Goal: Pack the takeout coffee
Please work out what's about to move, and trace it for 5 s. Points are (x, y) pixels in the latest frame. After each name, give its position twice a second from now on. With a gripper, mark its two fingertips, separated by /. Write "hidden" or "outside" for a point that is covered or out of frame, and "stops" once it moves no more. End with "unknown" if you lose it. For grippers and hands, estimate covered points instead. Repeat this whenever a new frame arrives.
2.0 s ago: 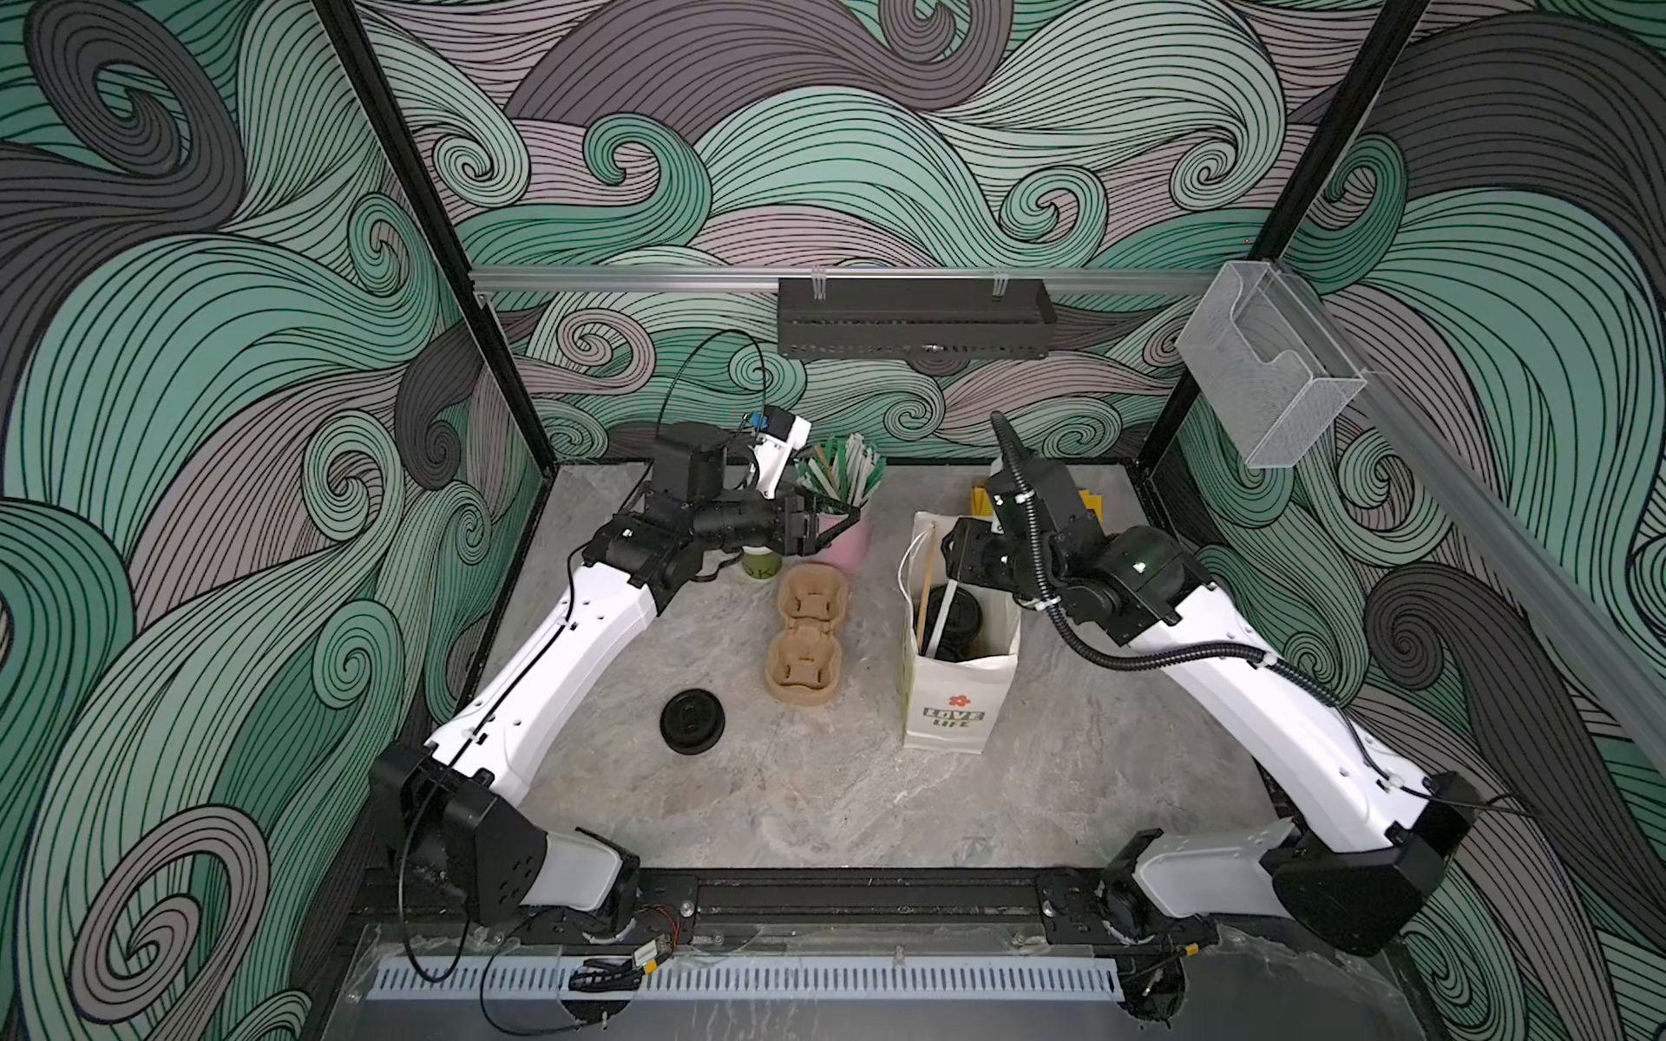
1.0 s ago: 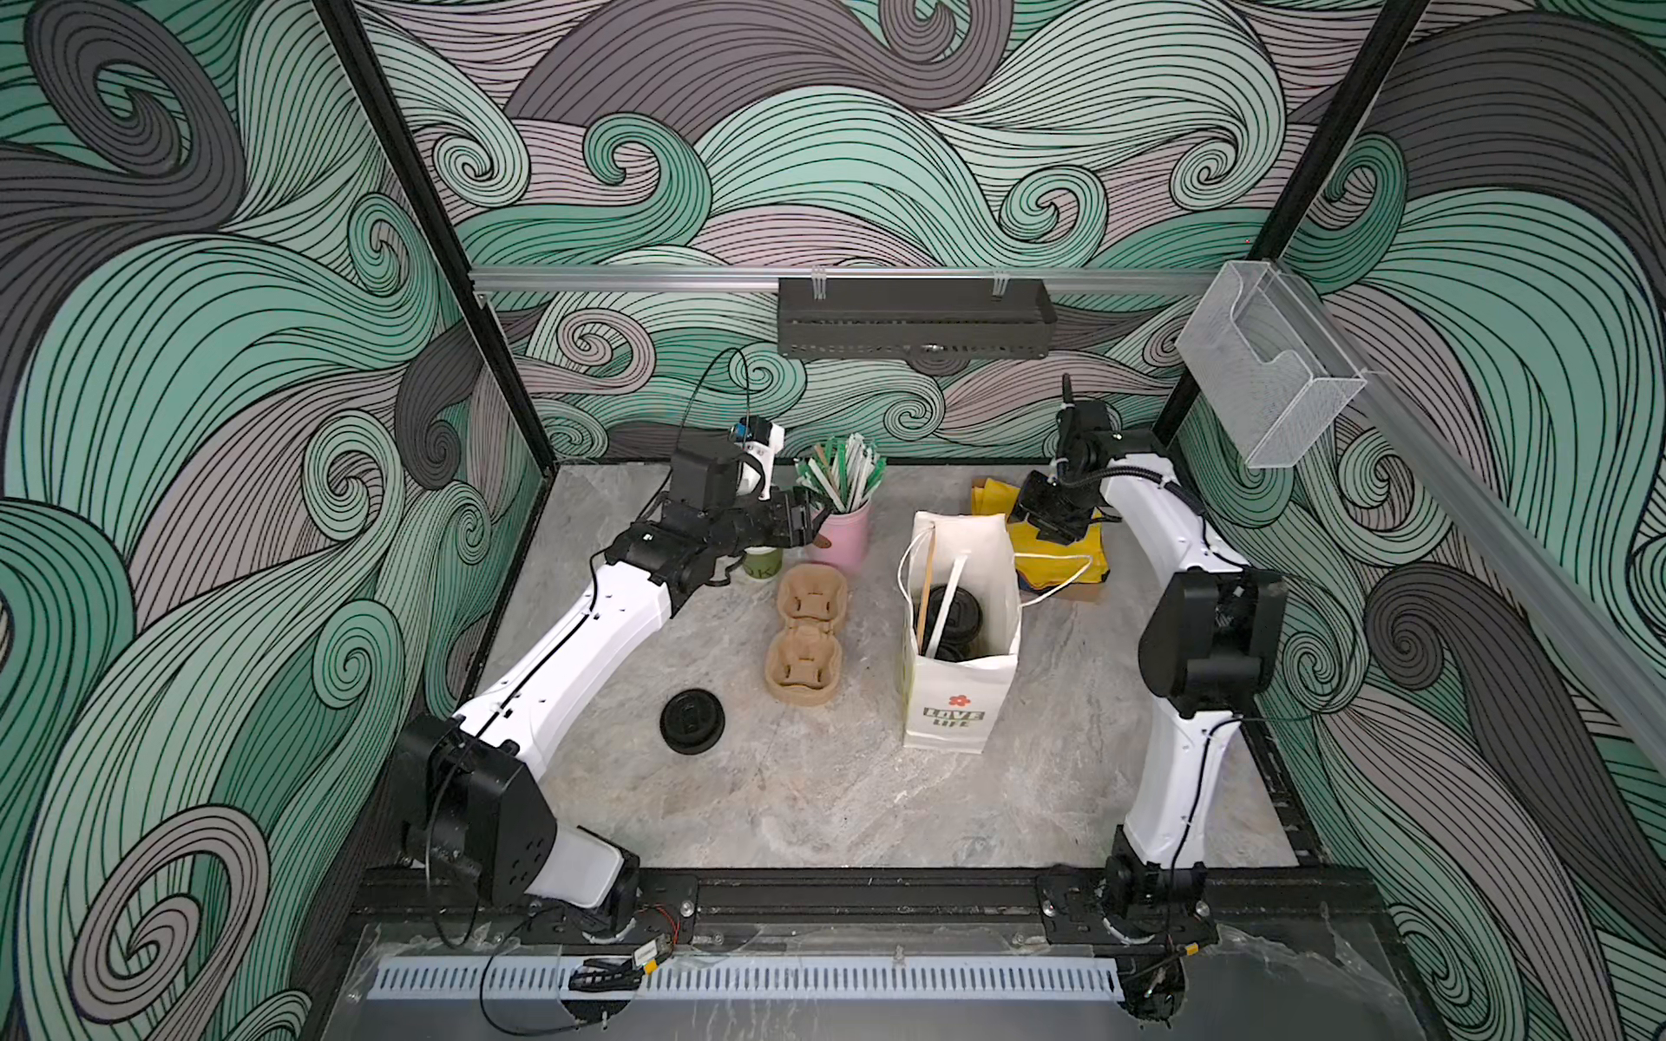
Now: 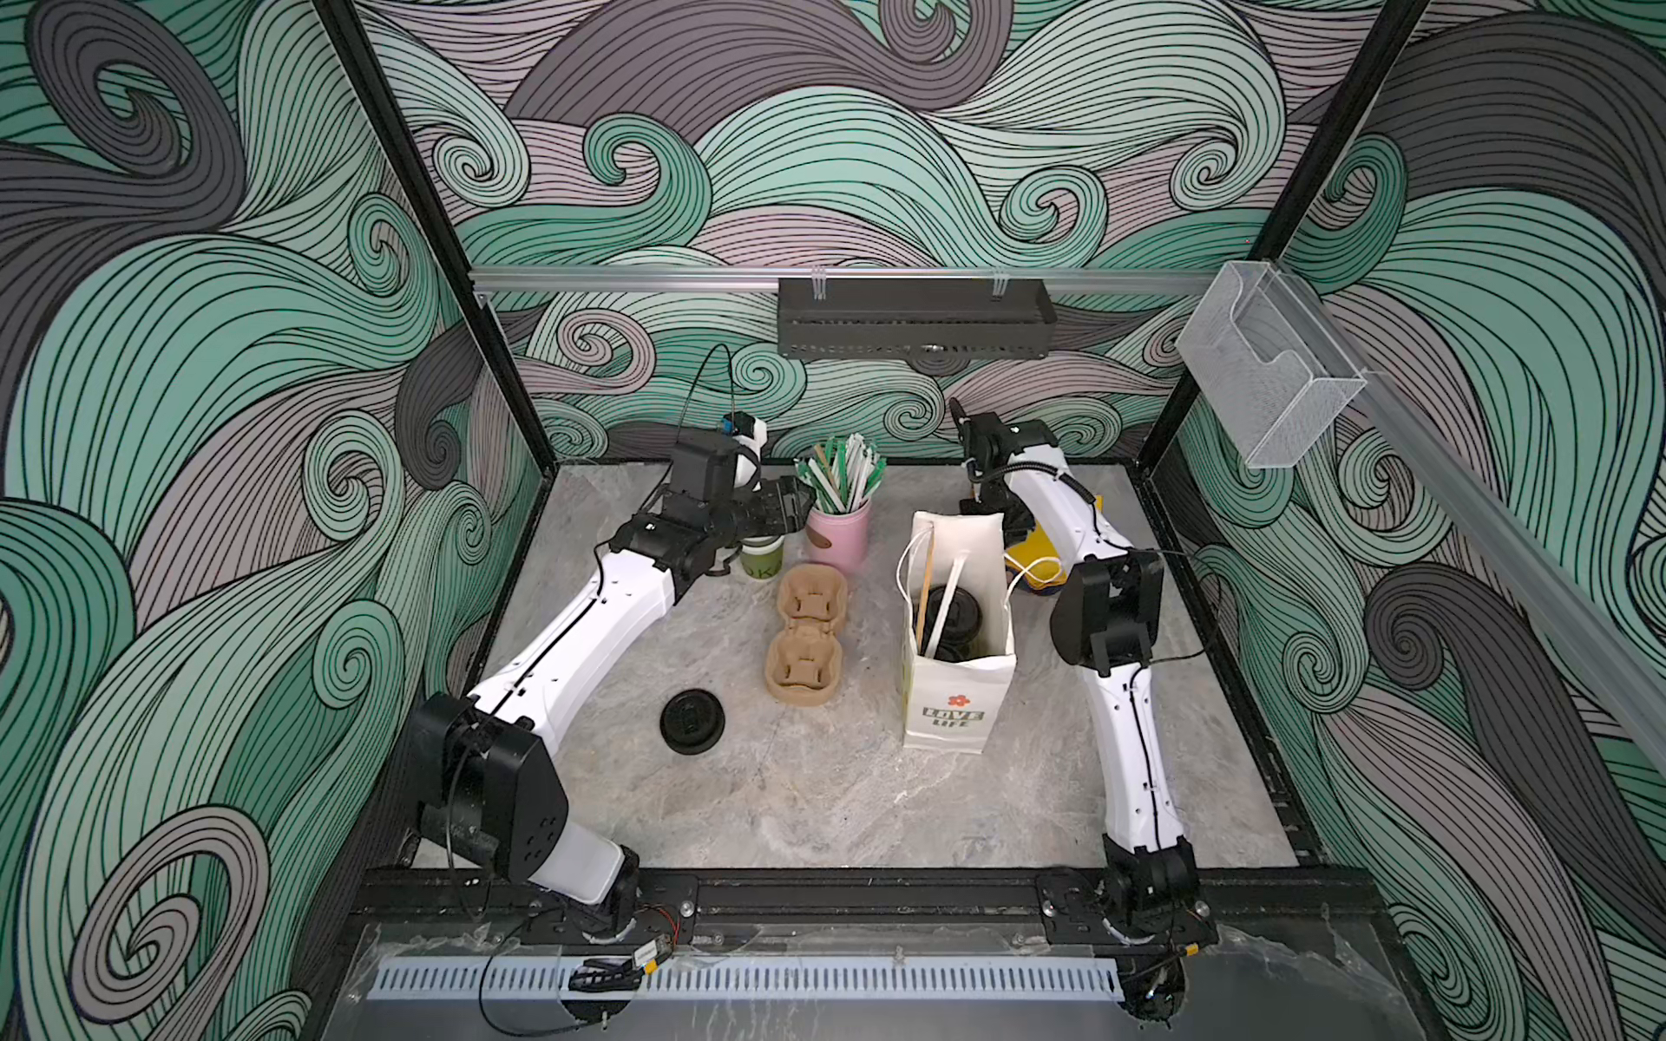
left gripper: (810, 492)/(804, 518) (807, 489)/(802, 515) (807, 489)/(802, 515) (807, 487)/(802, 513) (809, 480)/(804, 506) (857, 460)/(849, 479) (893, 466)/(883, 483) (879, 467)/(869, 491) (873, 479)/(863, 500) stops
right gripper: (968, 513)/(997, 528) (968, 513)/(997, 528) (971, 513)/(992, 526) (977, 511)/(990, 519) (998, 493)/(1008, 501) (1052, 465)/(1061, 475) (1041, 481)/(1053, 493) (1033, 486)/(1054, 506) (1088, 519)/(1111, 555) (1101, 536)/(1122, 571) (1101, 543)/(1111, 560)

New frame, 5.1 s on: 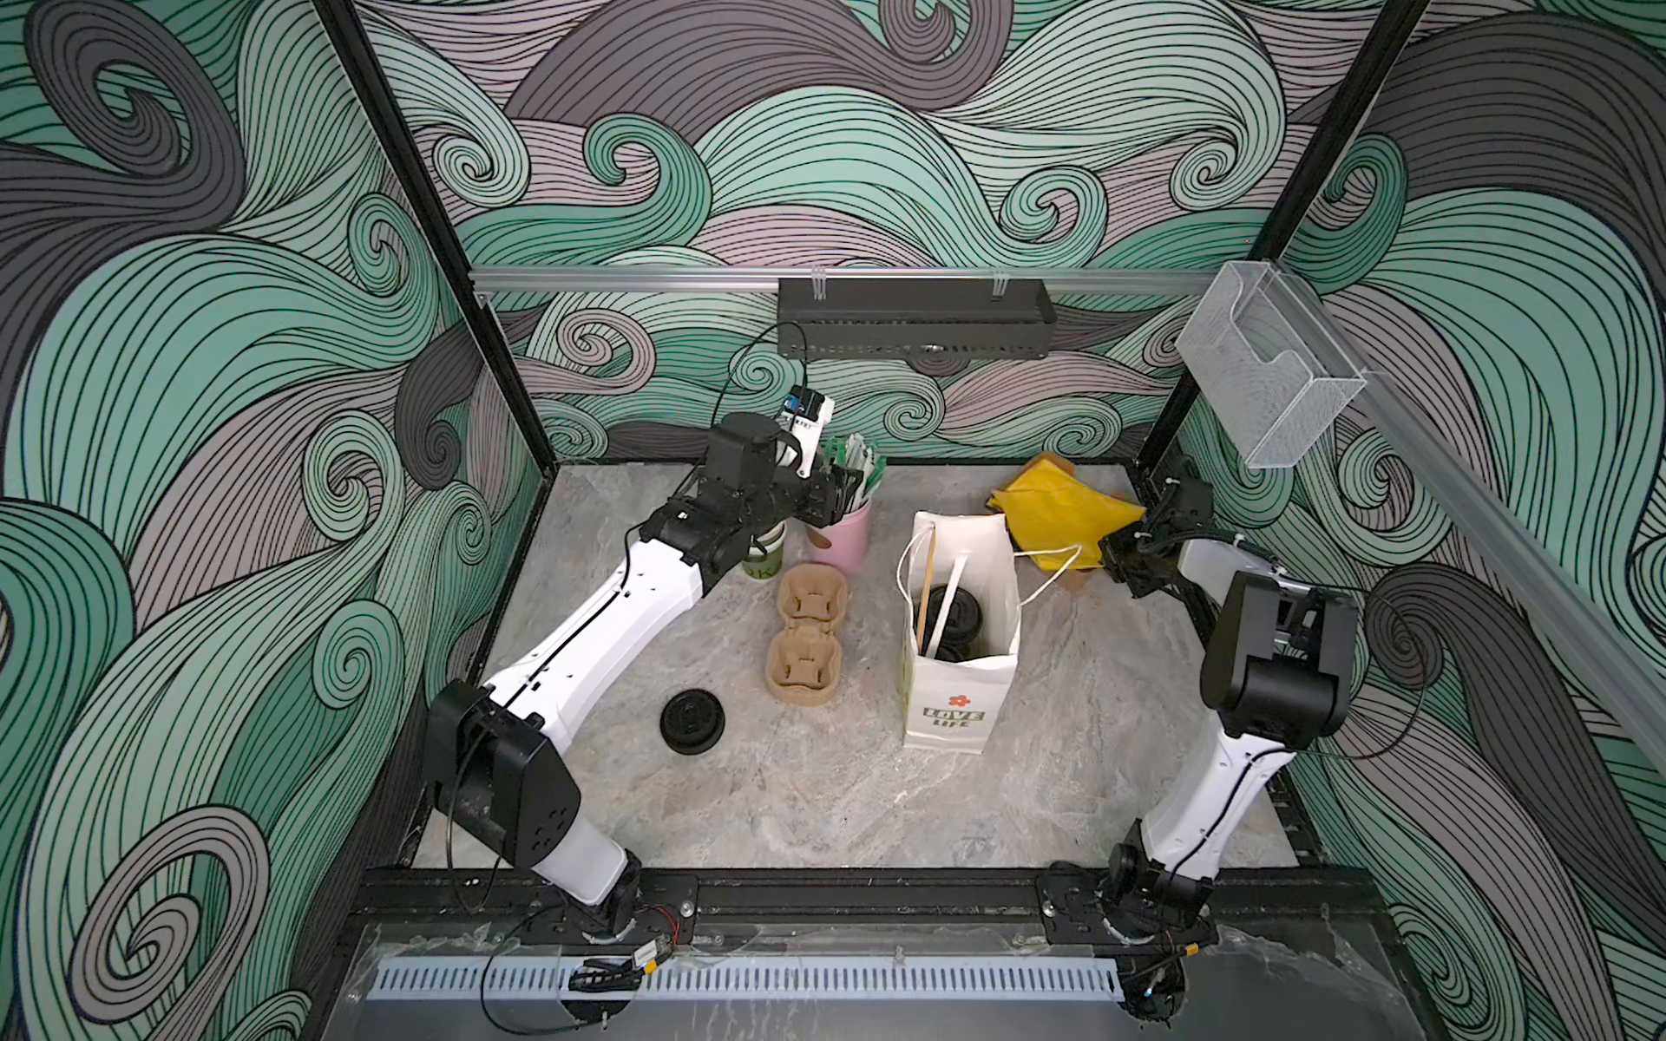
yellow napkin: (1062, 513) (1086, 510) (1102, 494) (1119, 479) (1117, 459) (1073, 468) (1005, 494) (964, 490) (949, 522) (965, 567) (968, 589)
yellow napkin: (1059, 520) (1101, 513) stops
cardboard tray of yellow napkins: (1059, 528) (1101, 518) stops
left gripper: (864, 479)/(854, 502) (862, 474)/(851, 500) (902, 474)/(890, 495) (942, 474)/(929, 491) (1034, 477)/(1045, 501) (1003, 486)/(1030, 521) (1015, 481)/(1018, 492) (978, 471)/(976, 479) (965, 510)/(960, 517) (967, 585)/(958, 590) (972, 611)/(958, 617)
right gripper: (1101, 544)/(1109, 557) (1109, 536)/(1114, 547) (1127, 485)/(1132, 494) (1145, 433)/(1150, 442) (1151, 394)/(1159, 397) (1089, 407)/(1094, 415) (1031, 416)/(1033, 427) (1077, 443)/(1100, 441) (1123, 481)/(1155, 474) (1141, 515)/(1170, 513) (1151, 536)/(1180, 535)

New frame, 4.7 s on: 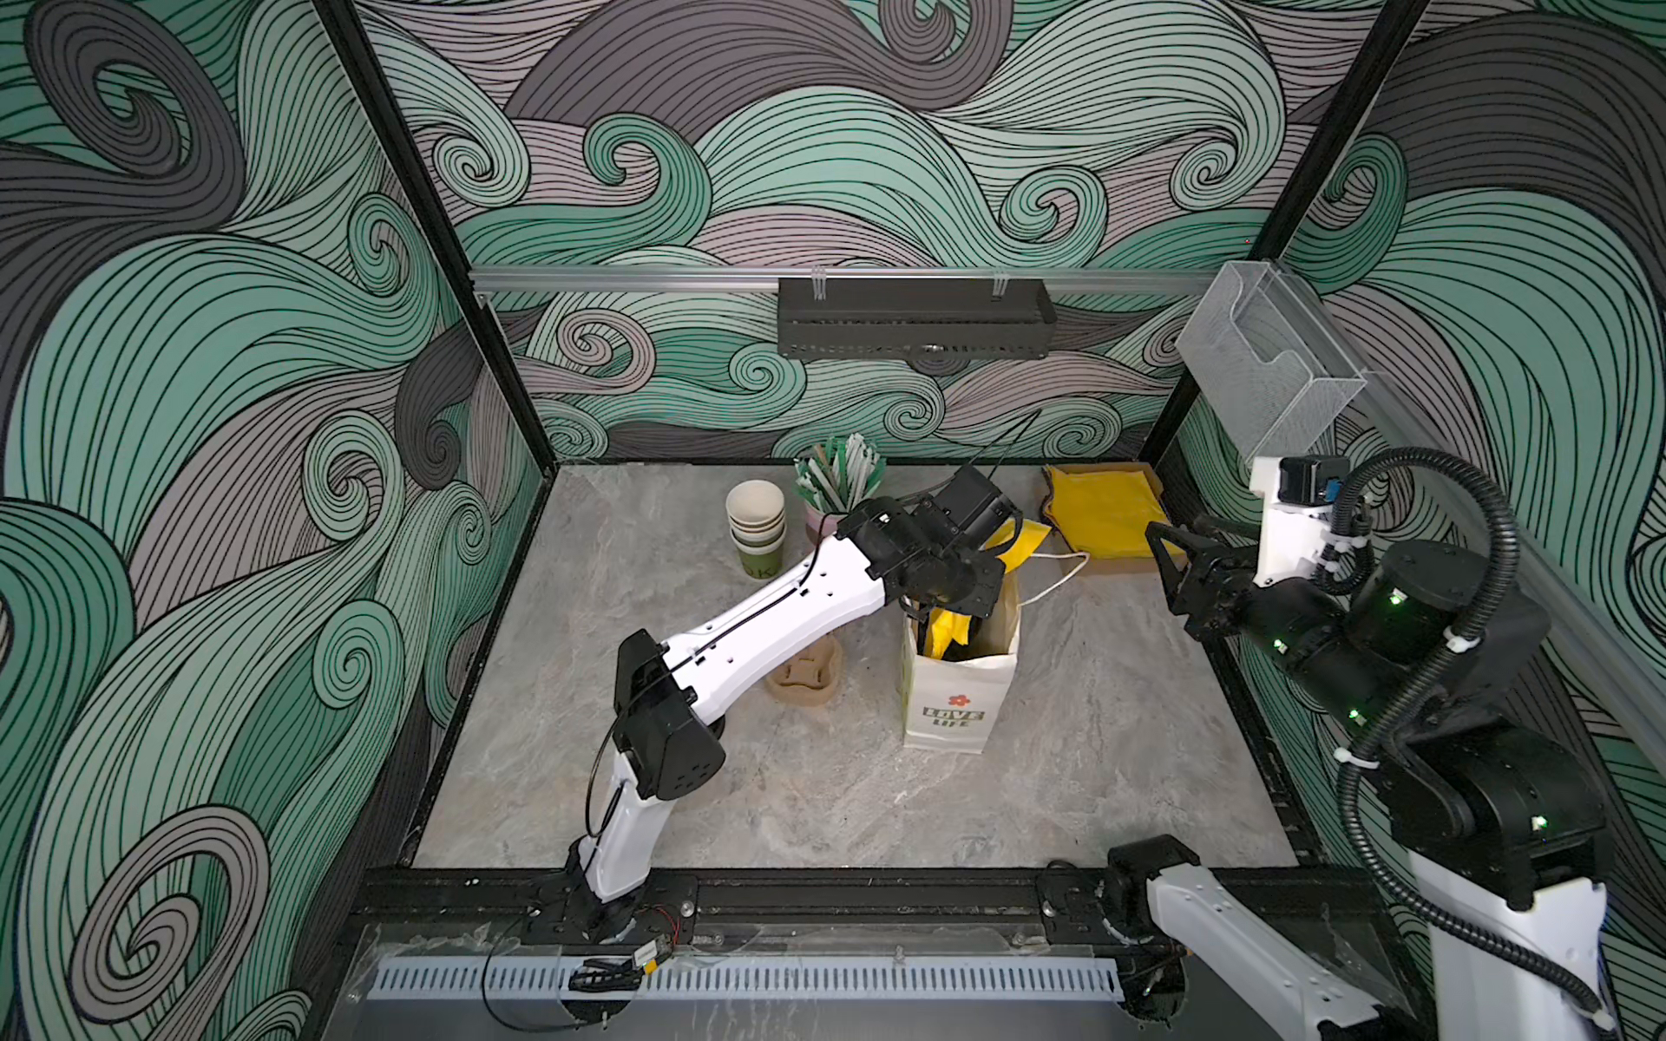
left gripper: (968, 614)/(958, 619) (974, 608)/(958, 615) (970, 592)/(950, 601) (902, 504)/(894, 525) (848, 467)/(845, 494) (816, 452)/(814, 477) (803, 450)/(799, 474) (795, 456)/(790, 479) (789, 466)/(784, 489) stops
right gripper: (1148, 528)/(1177, 528) (1152, 541)/(1182, 540) (1148, 551)/(1178, 550) (1092, 548)/(1114, 561) (1045, 523)/(1066, 541) (1026, 513)/(1051, 531) (1018, 526)/(1044, 543) (1022, 532)/(1046, 549) (1046, 515)/(1065, 534) (1049, 526)/(1070, 544) (1065, 560)/(1088, 578)

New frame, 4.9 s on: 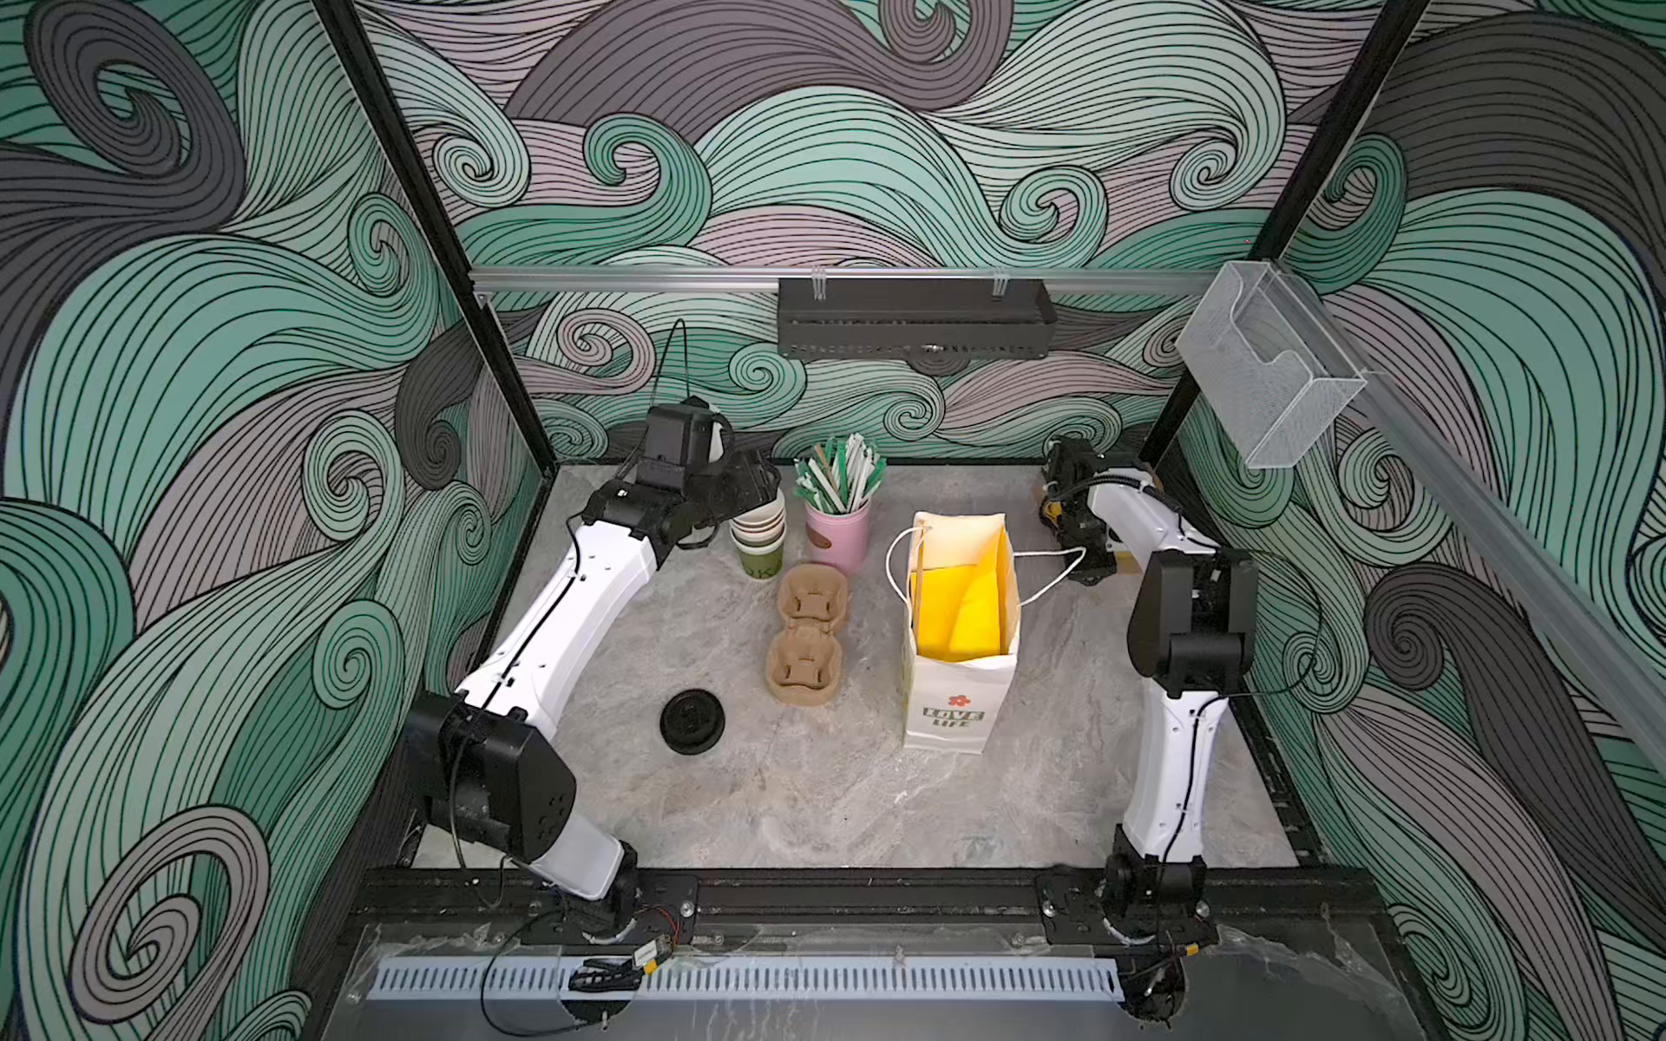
yellow napkin: (1109, 515) (1109, 517) (1097, 530) (1080, 547) stops
cardboard tray of yellow napkins: (1109, 520) (1109, 522) (1097, 535) (1080, 552) stops
right gripper: (1065, 560)/(1088, 578) (1063, 566)/(1085, 583) (1044, 584)/(1067, 596) (1032, 602)/(1058, 610) (1027, 546)/(1055, 563) (1019, 540)/(1046, 560) (1013, 558)/(1036, 574) (1013, 564)/(1032, 579) (1014, 568)/(1030, 581) (1020, 564)/(1033, 575) (1025, 556)/(1038, 569)

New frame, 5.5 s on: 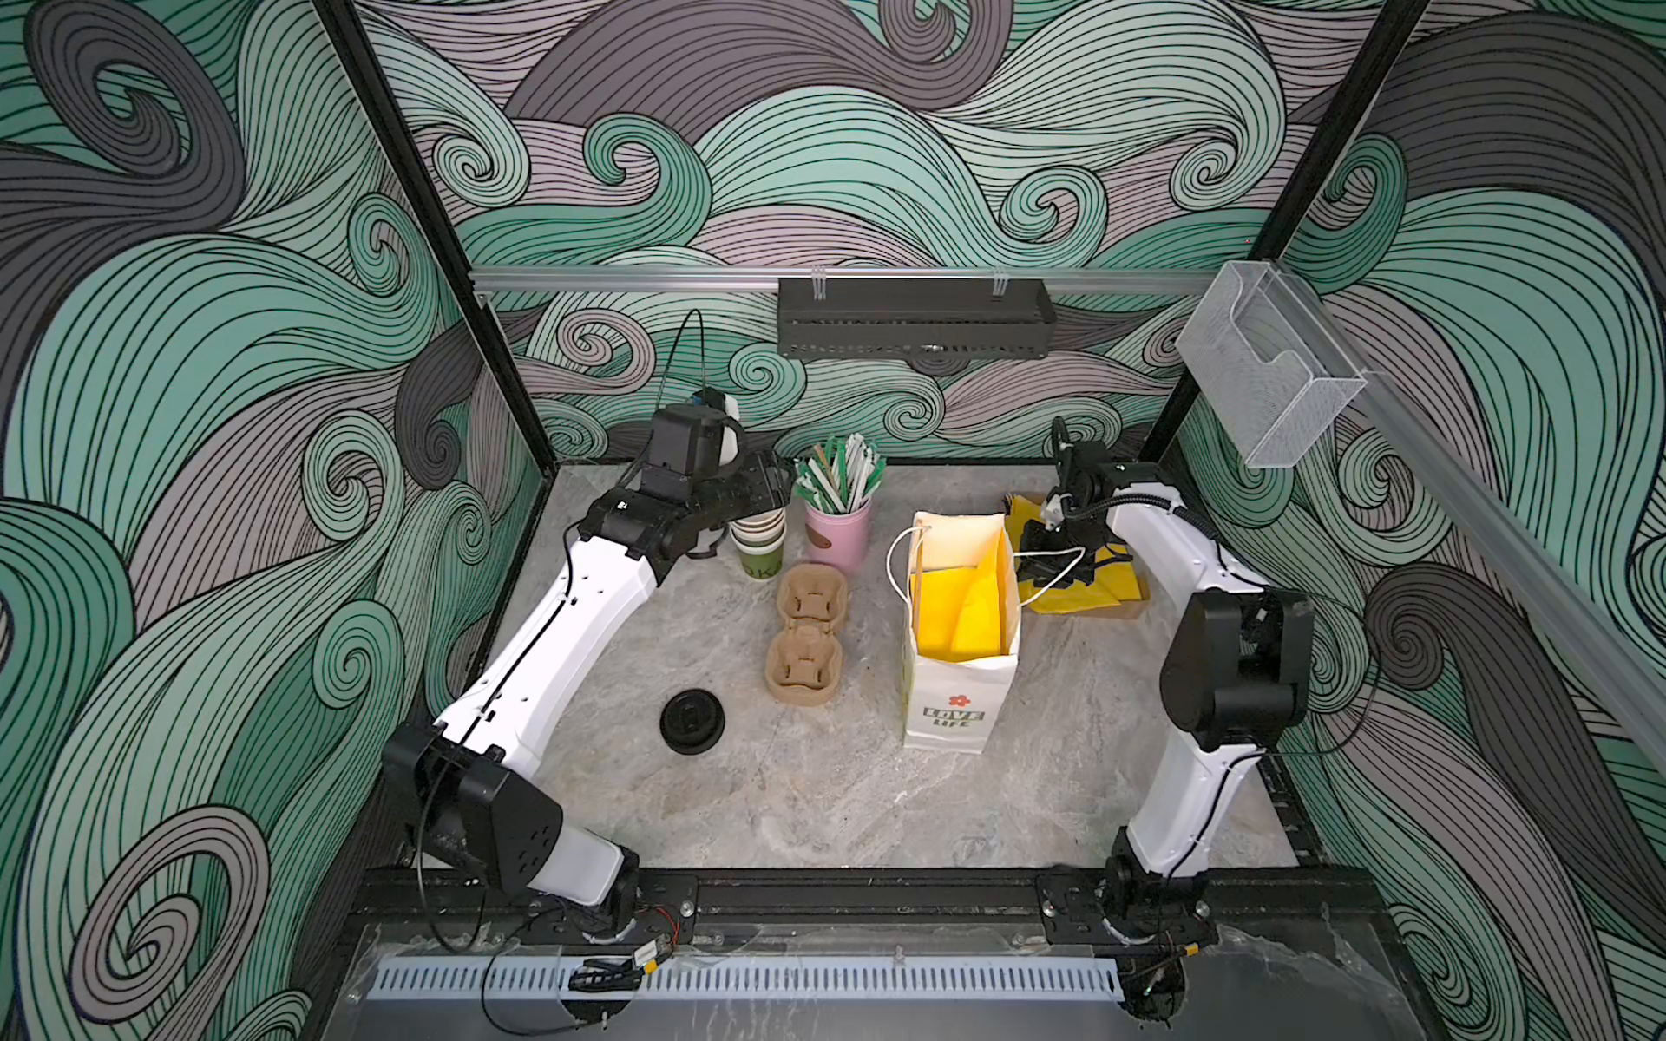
yellow napkin: (1073, 554) (1067, 554) (1060, 554) (1054, 554) (1055, 554) (1058, 552) (1069, 550) (1115, 506) (1140, 447) (1097, 454) (1062, 447)
left gripper: (794, 474)/(789, 497) (796, 470)/(790, 493) (797, 465)/(792, 488) (799, 461)/(794, 484) (799, 461)/(794, 484) (799, 461)/(794, 484) (802, 450)/(797, 475) (884, 455)/(878, 478) (1007, 494)/(1010, 512) (1016, 493)/(1029, 507) (1017, 457)/(1015, 467)
right gripper: (1023, 565)/(1036, 578) (1031, 572)/(1041, 593) (1038, 580)/(1046, 610) (1046, 588)/(1052, 627) (1049, 582)/(1054, 612) (1058, 576)/(1064, 594) (1085, 552)/(1090, 564) (1137, 478)/(1142, 489) (1138, 428)/(1142, 437) (1086, 435)/(1089, 444) (1074, 412)/(1081, 423)

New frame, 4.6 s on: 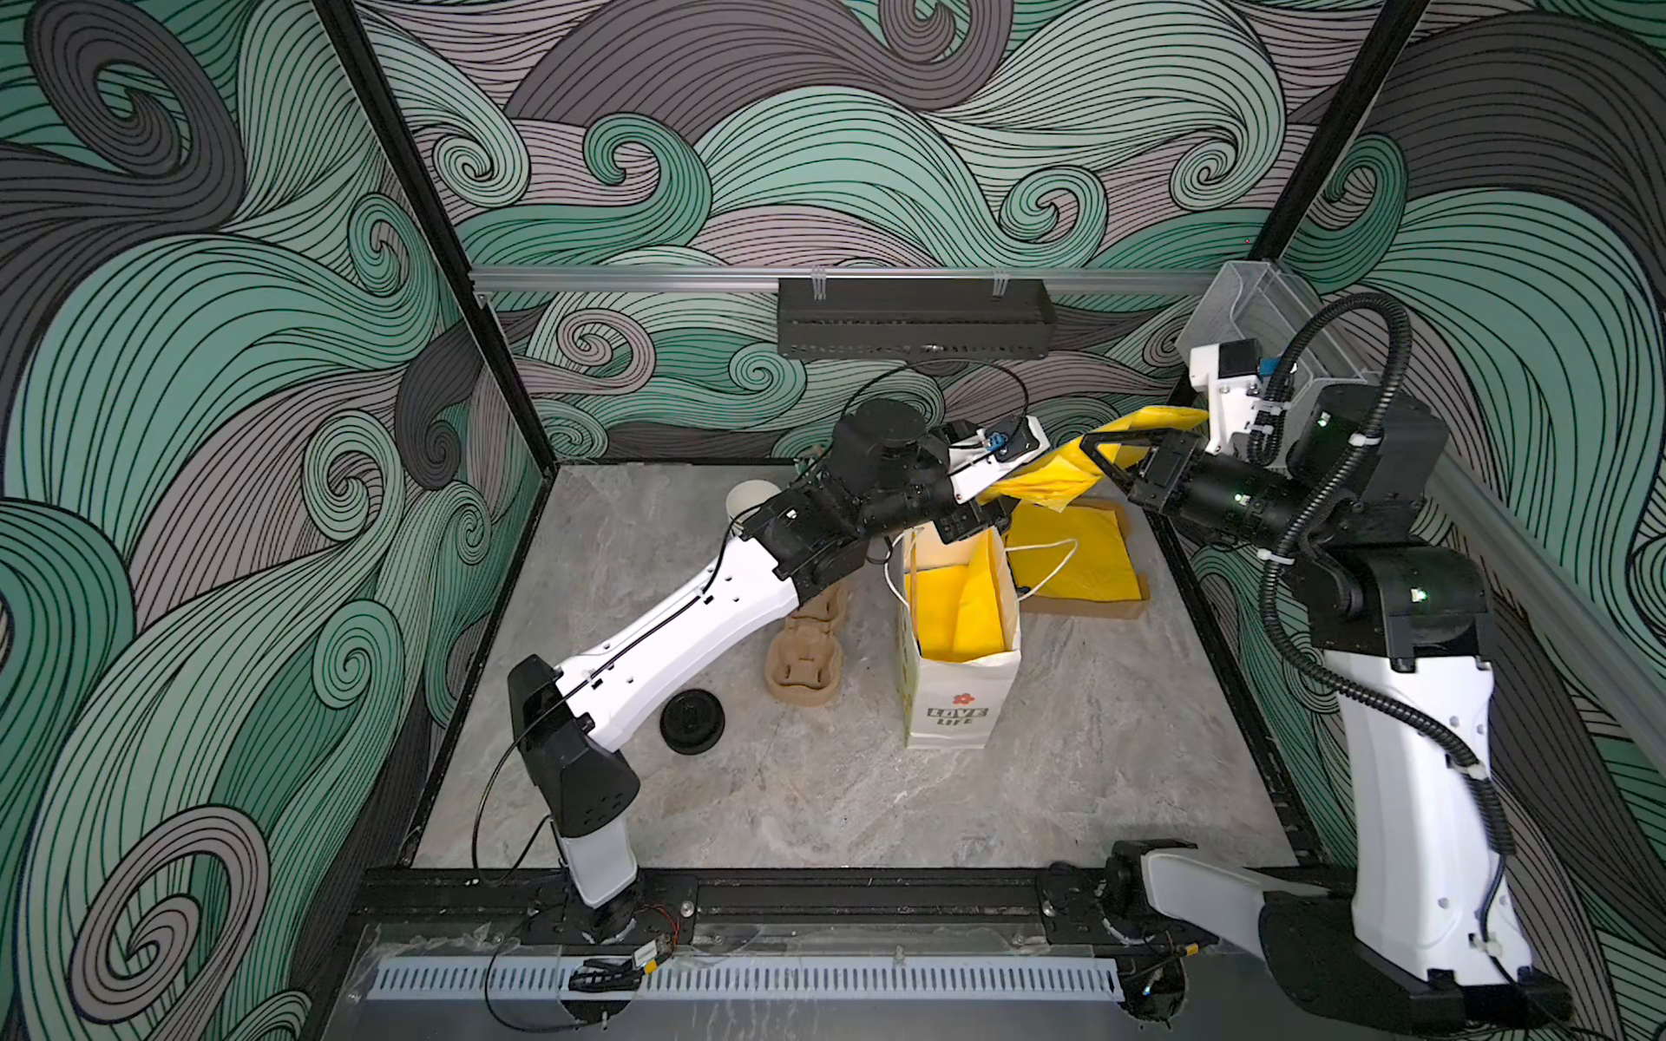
yellow napkin: (1093, 455) (1054, 445) (992, 462) (942, 473) (948, 470) (969, 514) (962, 548) (954, 581) stops
left gripper: (1013, 494)/(1023, 505) (1018, 448)/(1013, 458) (995, 456)/(992, 467) (977, 462)/(977, 472) (982, 453)/(982, 464) (975, 451)/(975, 464) (933, 494)/(933, 507) (891, 538)/(891, 551) (877, 540)/(877, 553) (854, 524)/(850, 544) (739, 537)/(722, 549)
right gripper: (1080, 437)/(1083, 448) (1073, 406)/(1080, 416) (1000, 475)/(1017, 474) (940, 528)/(962, 519) (936, 514)/(950, 514) (961, 510)/(967, 520) (951, 561)/(961, 570) (942, 612)/(954, 620) (936, 625)/(958, 635) (966, 569)/(982, 591) (1060, 612)/(1081, 624)

